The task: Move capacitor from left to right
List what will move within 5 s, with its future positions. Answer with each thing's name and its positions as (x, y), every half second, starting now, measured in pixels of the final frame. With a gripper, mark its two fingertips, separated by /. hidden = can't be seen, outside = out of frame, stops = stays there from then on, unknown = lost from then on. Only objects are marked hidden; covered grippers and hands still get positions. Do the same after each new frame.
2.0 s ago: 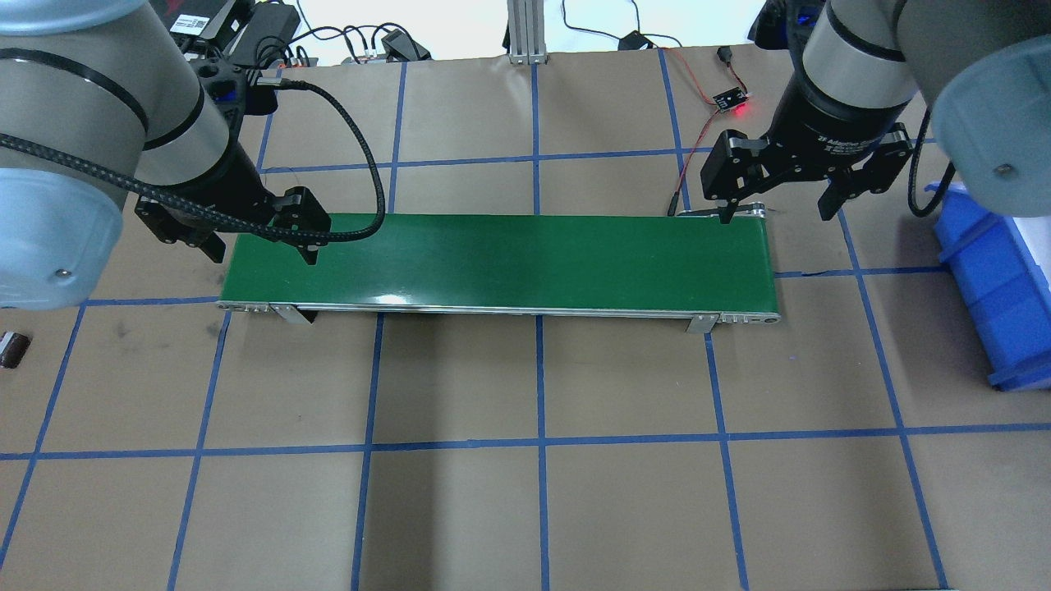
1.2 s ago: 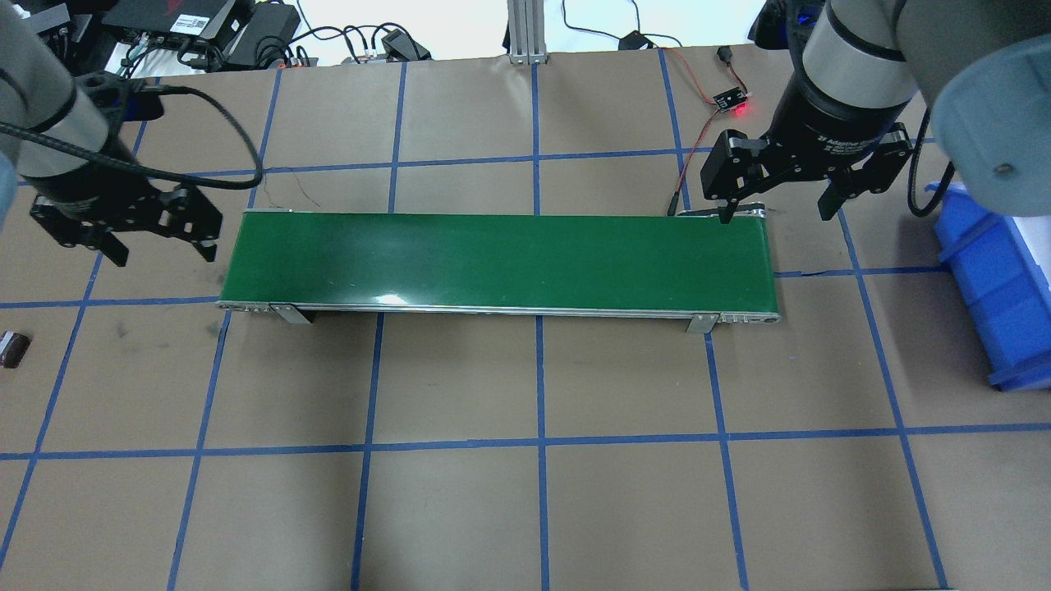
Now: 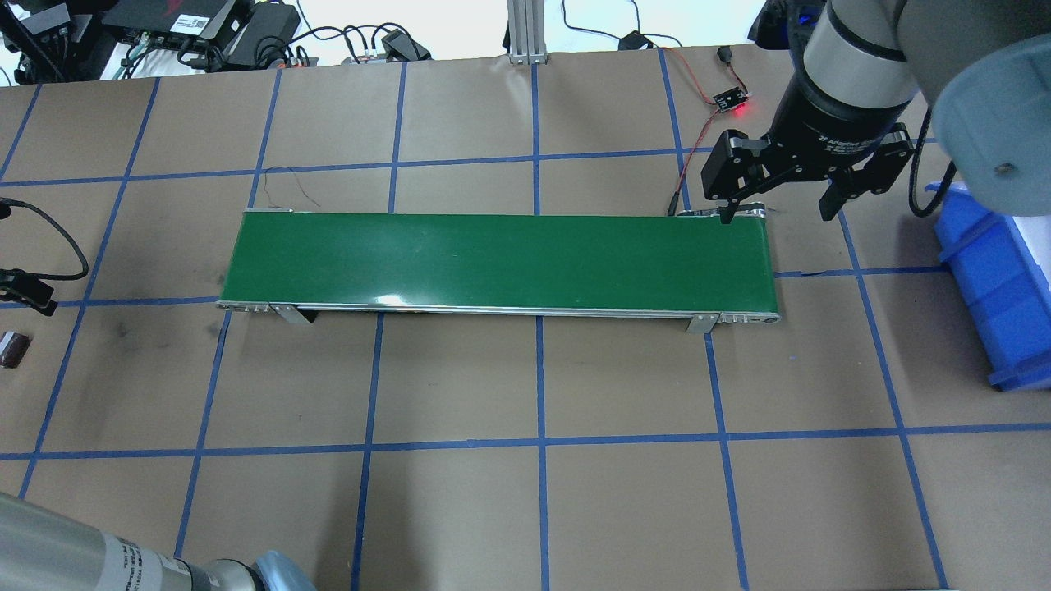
small dark capacitor: (13, 348) (13, 348) (13, 348) (13, 348) (13, 353) (11, 327) (82, 263) (168, 236) (241, 231) (264, 236) (307, 239)
robot's left gripper: outside/(56, 315) outside/(46, 348) (3, 347)/(52, 357) (10, 344)/(49, 360) (22, 349)/(37, 356) (14, 323)/(32, 329) (89, 255)/(111, 259) (172, 232)/(194, 232) (244, 231)/(264, 229) (261, 240)/(283, 237) (217, 239)/(281, 231)
robot's right gripper: (727, 216)/(818, 213) (729, 215)/(821, 212) (736, 215)/(829, 211) (742, 216)/(837, 213) (770, 262)/(870, 261) (735, 285)/(827, 290) (736, 260)/(826, 258) (718, 254)/(807, 252) (725, 253)/(817, 250) (733, 266)/(829, 263) (723, 232)/(817, 230)

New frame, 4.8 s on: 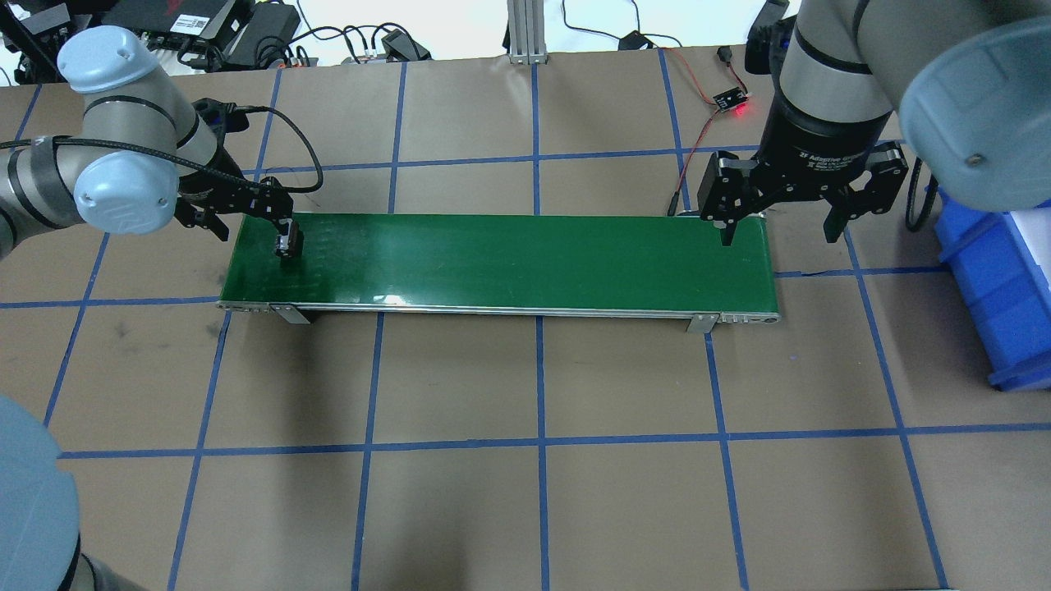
small dark capacitor: (287, 240) (327, 238) (347, 240) (375, 240) (402, 240) (427, 240) (455, 240) (481, 241) (507, 241) (535, 241) (563, 241)
robot's left gripper: (240, 243)/(290, 238) (192, 241)/(263, 231) (117, 252)/(203, 248) (99, 249)/(189, 246) (75, 249)/(170, 248) (71, 249)/(167, 249) (53, 250)/(151, 250) (50, 250)/(148, 250) (55, 250)/(152, 250) (71, 261)/(168, 262) (79, 280)/(176, 279)
robot's right gripper: (728, 239)/(823, 236) (719, 231)/(813, 229) (703, 234)/(794, 235) (684, 220)/(764, 219) (670, 209)/(742, 206) (684, 203)/(756, 202) (684, 204)/(755, 203) (679, 202)/(748, 201) (664, 199)/(731, 200) stops

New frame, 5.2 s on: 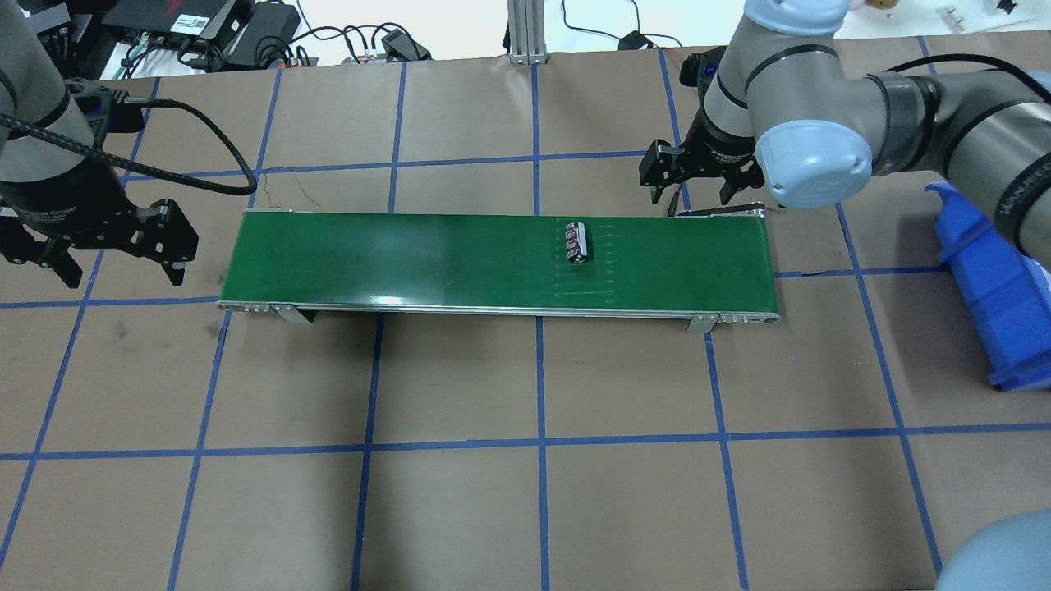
small dark capacitor: (576, 241) (608, 243) (632, 245) (662, 245) (693, 245) (753, 227) (864, 184) (943, 211) (1023, 238) (1044, 254) (1046, 266)
robot's left gripper: (79, 282)/(176, 282) (86, 294)/(182, 293) (87, 293)/(183, 292) (113, 286)/(205, 282) (132, 283)/(223, 282) (146, 282)/(236, 284) (145, 282)/(235, 285) (132, 282)/(224, 286) (151, 280)/(242, 285) (175, 275)/(263, 280) (171, 273)/(260, 278)
robot's right gripper: (657, 196)/(721, 198) (644, 213)/(706, 215) (639, 241)/(700, 243) (650, 241)/(712, 241) (668, 242)/(721, 240) (724, 239)/(747, 239) (883, 170)/(909, 169) outside (1049, 244)/outside (1048, 239)/outside (1043, 185)/outside

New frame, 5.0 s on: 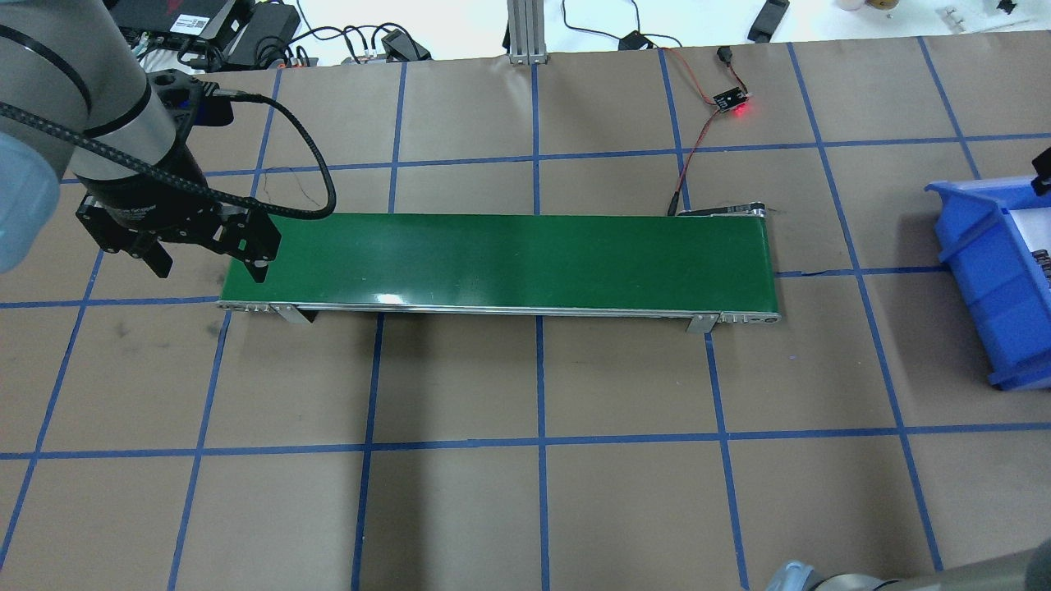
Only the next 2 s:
robot's left gripper: (171, 273)/(260, 278) (209, 260)/(294, 264) (243, 251)/(325, 259) stops
robot's right gripper: (1043, 185)/outside (917, 162)/(997, 149) (792, 175)/(873, 166) (750, 180)/(831, 173) (745, 169)/(827, 164)

